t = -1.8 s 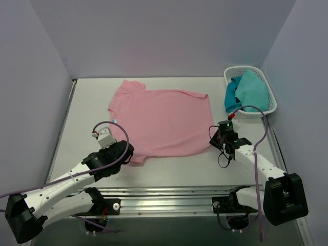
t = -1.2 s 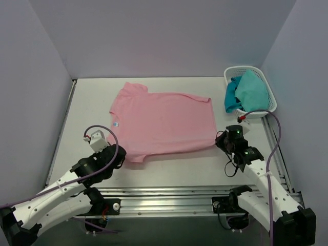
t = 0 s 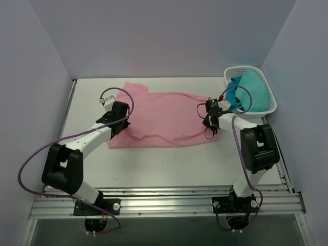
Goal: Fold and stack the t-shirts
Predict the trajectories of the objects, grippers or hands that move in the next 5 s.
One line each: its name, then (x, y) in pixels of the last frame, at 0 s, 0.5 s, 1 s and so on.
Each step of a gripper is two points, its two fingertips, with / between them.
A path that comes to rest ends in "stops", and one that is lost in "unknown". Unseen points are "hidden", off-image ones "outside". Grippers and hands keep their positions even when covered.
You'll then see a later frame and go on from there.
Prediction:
robot's left gripper: (123, 124)/(123, 124) (121, 123)/(121, 123) (114, 126)/(128, 118) (107, 117)/(121, 108) (105, 129)/(120, 120) stops
robot's right gripper: (208, 125)/(208, 125) (209, 123)/(209, 123) (205, 118)/(216, 126) (182, 112)/(182, 112) (148, 129)/(148, 129) (145, 129)/(145, 129) (136, 133)/(146, 133) (136, 132)/(143, 132) (134, 130)/(140, 131) (136, 133)/(140, 133) (140, 131)/(140, 131)

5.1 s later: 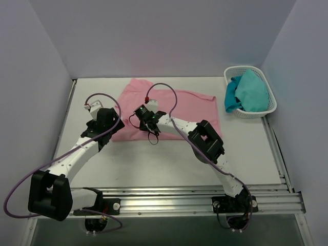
pink t-shirt: (165, 113) (170, 109) (174, 105) (174, 105) (174, 105) (172, 106) (162, 113) (156, 118) stops
robot's left gripper: (105, 131)/(119, 123) (105, 132)/(120, 124) (105, 132)/(120, 123) (112, 131)/(126, 123) (126, 128)/(139, 122) (131, 125)/(131, 125) (116, 129)/(117, 128) (104, 135)/(118, 125) (106, 98)/(119, 90) (111, 86)/(122, 80) (115, 87)/(125, 80)
robot's right gripper: (144, 127)/(144, 127) (153, 107)/(153, 107) (158, 95)/(170, 102) (165, 93)/(179, 100) (188, 111)/(203, 118) (191, 108)/(207, 116) (192, 107)/(208, 115) (192, 108)/(208, 115) (185, 95)/(201, 102) (183, 101)/(198, 106) (189, 100)/(204, 106)

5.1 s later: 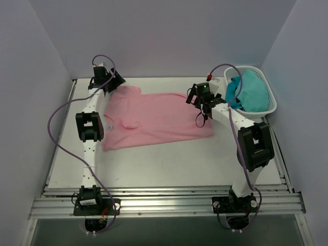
robot's left gripper: (117, 87)/(125, 80) (121, 87)/(122, 86) (122, 86)/(122, 86) (122, 86)/(122, 86) (121, 86)/(121, 86) (121, 86)/(121, 86) (121, 86)/(121, 86) (121, 86)/(121, 86) (121, 87)/(121, 87) (121, 88)/(121, 88) (117, 85)/(117, 85)
robot's right gripper: (191, 100)/(205, 106) (194, 101)/(208, 107) (199, 94)/(211, 101) (192, 89)/(204, 95) (192, 95)/(198, 99) (194, 99)/(194, 99) (192, 95)/(201, 101) (200, 97)/(203, 99) (204, 97)/(204, 97) (205, 91)/(205, 91) (205, 92)/(205, 92)

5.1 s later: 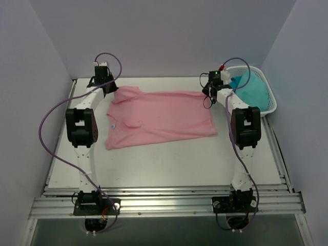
pink t-shirt: (159, 117) (160, 121) (162, 125) (161, 128) (161, 128) (161, 128) (161, 128) (161, 128) (162, 129) (163, 129) (162, 120)
robot's left gripper: (116, 88)/(116, 88) (116, 96)/(116, 96) (117, 109)/(117, 109) (114, 129)/(124, 129) (107, 121)/(125, 117) (107, 126)/(124, 121) (109, 127)/(126, 122) (109, 129)/(126, 123) (110, 129)/(127, 123) (122, 137)/(124, 135) (124, 123)/(124, 123)
robot's right gripper: (206, 91)/(206, 91) (209, 97)/(209, 97) (213, 104)/(213, 104) (210, 121)/(221, 128) (209, 108)/(216, 113) (156, 108)/(156, 108) (136, 114)/(136, 114) (134, 119)/(134, 119) (150, 129)/(150, 129) (152, 127)/(164, 126) (169, 121)/(184, 121)

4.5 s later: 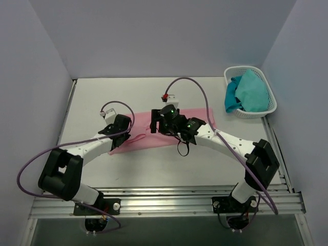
pink t-shirt: (163, 129) (162, 120) (163, 112) (165, 112) (162, 110) (161, 110) (161, 110) (159, 113) (148, 122) (143, 126) (143, 126)
robot's left gripper: (122, 137)/(124, 135) (124, 125)/(125, 125) (132, 92)/(133, 91) (149, 89)/(159, 82) (140, 94)/(154, 88) (169, 144)/(183, 139) (190, 141)/(201, 135) (186, 144)/(186, 144) (143, 147)/(144, 147) (121, 162)/(138, 155) (119, 173)/(134, 166)
robot's right gripper: (151, 127)/(163, 126) (168, 121)/(183, 121) (177, 122)/(192, 121) (180, 125)/(194, 125) (180, 124)/(194, 124) (185, 123)/(200, 123) (190, 122)/(205, 123) (190, 122)/(205, 123) (181, 125)/(197, 125) (175, 147)/(191, 148) (157, 165)/(170, 165)

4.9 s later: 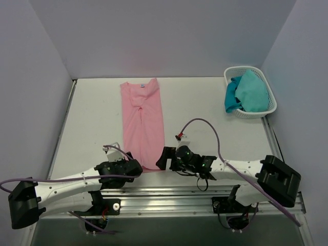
robot's left gripper: (119, 173)/(134, 166) (122, 173)/(133, 169) (122, 174)/(132, 170) (124, 168)/(136, 162) (123, 171)/(133, 166) (126, 168)/(135, 163) (125, 169)/(133, 164) (125, 168)/(130, 165) (127, 164)/(133, 160) (120, 167)/(132, 159) (128, 161)/(133, 157)
robot's right gripper: (157, 164)/(170, 164) (154, 165)/(163, 165) (162, 166)/(162, 166) (169, 158)/(170, 158) (169, 160)/(169, 160) (169, 160)/(169, 160) (168, 159)/(168, 159) (167, 158)/(167, 158) (165, 157)/(165, 157) stops

